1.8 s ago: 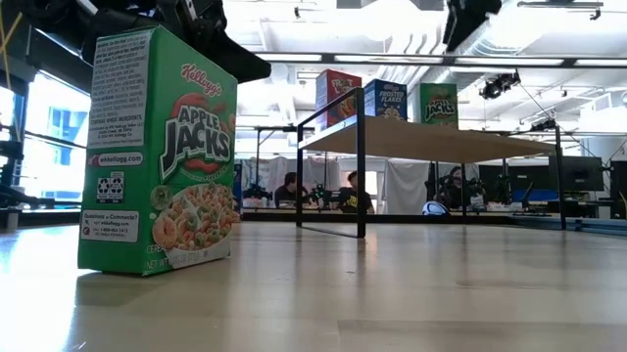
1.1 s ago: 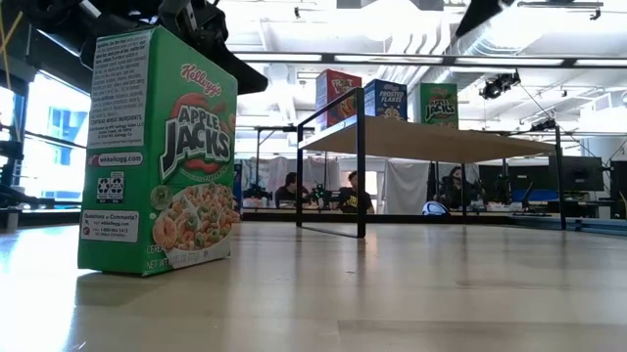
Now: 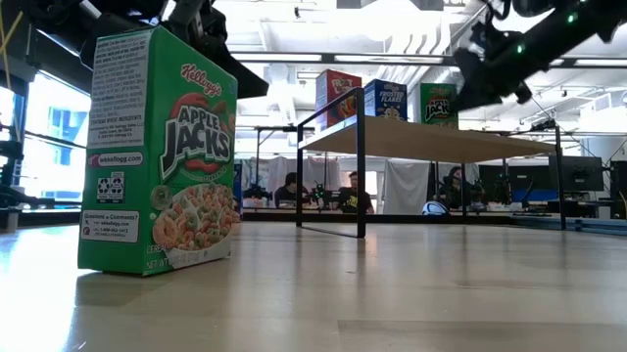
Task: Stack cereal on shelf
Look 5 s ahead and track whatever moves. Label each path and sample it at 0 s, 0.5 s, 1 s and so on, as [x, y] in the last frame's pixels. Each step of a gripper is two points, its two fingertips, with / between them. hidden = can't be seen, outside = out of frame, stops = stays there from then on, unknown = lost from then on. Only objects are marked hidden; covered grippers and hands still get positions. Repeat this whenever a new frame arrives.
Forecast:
green Apple Jacks box: [159, 153] [159, 153] [159, 153] [159, 153] [159, 153] [159, 153] [159, 153] [159, 153] [159, 153] [158, 153] [189, 150]
robot's left gripper: [269, 91]/[270, 89] [269, 92]/[270, 90] [269, 92]/[270, 90] [266, 101]/[267, 99] [262, 78]/[262, 78] [252, 48]/[252, 44] [210, 50]/[221, 15] [152, 31]/outside [103, 60]/[173, 20] [120, 81]/[189, 41] [139, 97]/[182, 70]
robot's right gripper: [448, 111]/[448, 111] [441, 127]/[441, 127] [435, 138]/[435, 138] [429, 127]/[429, 127] [421, 101]/[421, 101] [422, 96]/[422, 96] [431, 65]/[431, 65] [432, 62]/[432, 62] stops

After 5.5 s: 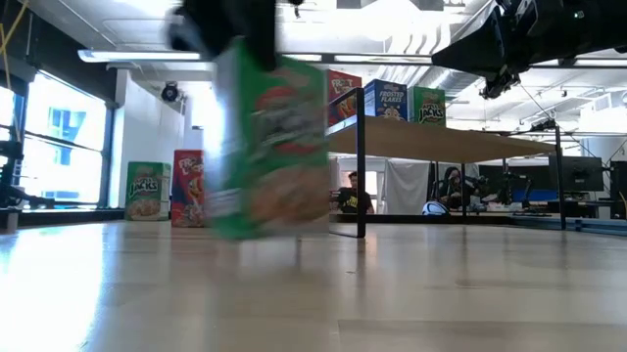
green Apple Jacks box: [268, 143] [349, 132] [383, 142] [359, 162] [353, 166] [371, 168] [394, 169] [409, 170] [412, 170] [429, 93] [453, 41]
robot's left gripper: [258, 97]/[279, 74] [350, 88]/[366, 67] [355, 108]/[369, 89] [356, 109]/[374, 80] [292, 65]/[297, 44] [288, 129]/[289, 122] [335, 122]/[335, 119] [352, 109]/[353, 105] [345, 104]/[345, 100] [313, 87]/[313, 84] [266, 73]/[266, 70]
robot's right gripper: [432, 57]/[432, 57] [431, 54]/[431, 54] [431, 53]/[431, 53] [432, 57]/[432, 57] [444, 48]/[438, 61] [432, 17]/[418, 38] [422, 20]/[398, 58] [423, 84]/[397, 109] [412, 125]/[397, 140] [426, 70]/[410, 86] [474, 4]/[458, 13]

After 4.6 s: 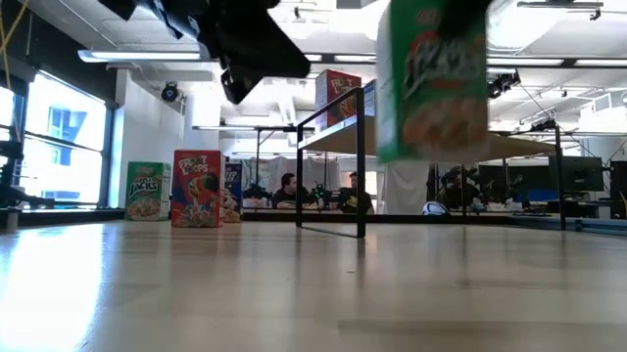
green Apple Jacks box: [433, 74] [458, 32] [453, 81] [448, 102] [448, 106] [448, 107] stops
robot's left gripper: [308, 74]/[308, 71] [264, 74]/[263, 71] [266, 72]/[265, 69] [266, 70]/[266, 67] [267, 69]/[266, 66] [262, 93]/[262, 90] [266, 96]/[265, 94] [265, 97]/[265, 94] [265, 98]/[265, 95] [263, 102]/[263, 99] [262, 103]/[262, 100]
robot's right gripper: [442, 41]/[423, 59] [466, 12]/[453, 17] [455, 72]/[447, 74] [452, 87]/[443, 88] [450, 80]/[442, 78] [463, 49]/[463, 52] [468, 94]/[468, 94] [462, 126]/[462, 126] [462, 126]/[462, 126] [455, 119]/[455, 119] [451, 122]/[451, 122]

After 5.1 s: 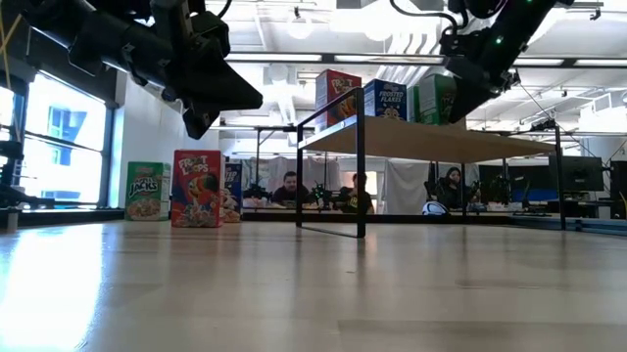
blue Frosted Flakes box: [224, 193] [224, 193] [224, 193] [224, 193] [224, 193] [224, 193] [224, 193] [224, 193] [225, 193] [224, 181] [225, 116]
robot's left gripper: [262, 103]/[262, 100] [262, 103]/[262, 100] [262, 103]/[262, 100] [263, 103]/[263, 100] [265, 84]/[265, 83] [236, 113]/[236, 113] [233, 149]/[234, 150] [232, 161]/[233, 166] [226, 171]/[226, 176] [223, 170]/[222, 171] [214, 100]/[214, 100]
robot's right gripper: [451, 122]/[451, 122] [445, 119]/[445, 119] [442, 116]/[442, 116] [446, 101]/[446, 101] [452, 76]/[452, 76] [453, 65]/[454, 65] stops

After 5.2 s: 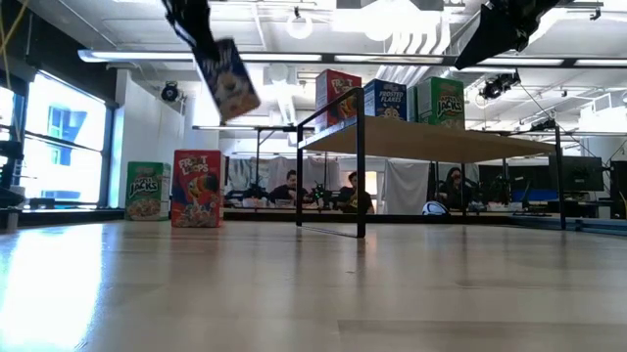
blue Frosted Flakes box: [226, 81] [254, 67] [308, 93] [362, 119] [373, 129] [328, 163] [319, 170] [341, 168] [360, 169] [369, 169] [375, 169]
robot's left gripper: [218, 64]/[219, 60] [248, 52]/[246, 38] [319, 67]/[320, 49] [350, 98]/[354, 82] [363, 92]/[370, 64] outside [232, 72]/[231, 67] [287, 145]/[287, 143] [328, 143]/[328, 140] [354, 136]/[355, 134] [328, 111]/[328, 109]
robot's right gripper: [456, 67]/[456, 67] [462, 69]/[462, 69] [466, 58]/[466, 58] [467, 54]/[467, 54] [466, 53]/[466, 53] [465, 47]/[465, 51] [430, 46]/[426, 59] [422, 38]/[407, 69] [404, 46]/[377, 74] [430, 48]/[406, 69] [426, 65]/[411, 77]

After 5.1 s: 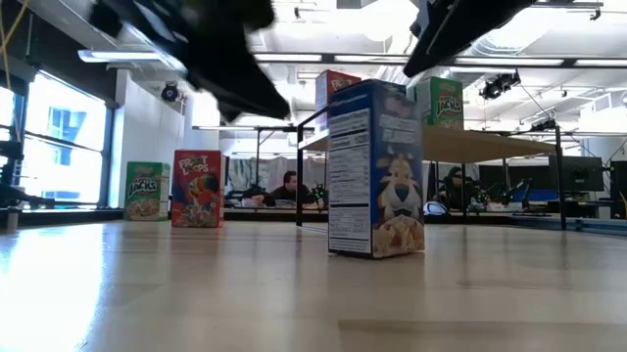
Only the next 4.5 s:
blue Frosted Flakes box: [376, 169] [375, 169] [376, 170] [378, 171] [394, 84] [405, 49] [404, 84] [404, 92] [404, 99] [405, 106]
robot's left gripper: [291, 114]/[291, 112] [298, 143]/[298, 141] [320, 140]/[321, 138] [327, 136]/[328, 134] [295, 58]/[295, 56] [285, 21]/[285, 18] [274, 39]/[273, 36] [277, 39]/[276, 36] [278, 34]/[277, 31] [282, 57]/[282, 54]
robot's right gripper: [428, 58]/[407, 74] [402, 61]/[367, 81] [395, 105]/[362, 119] [397, 127]/[374, 140] [402, 58]/[383, 77] outside [412, 59]/[404, 60] [408, 77]/[401, 78] [411, 81]/[400, 79] [412, 28]/[408, 32]

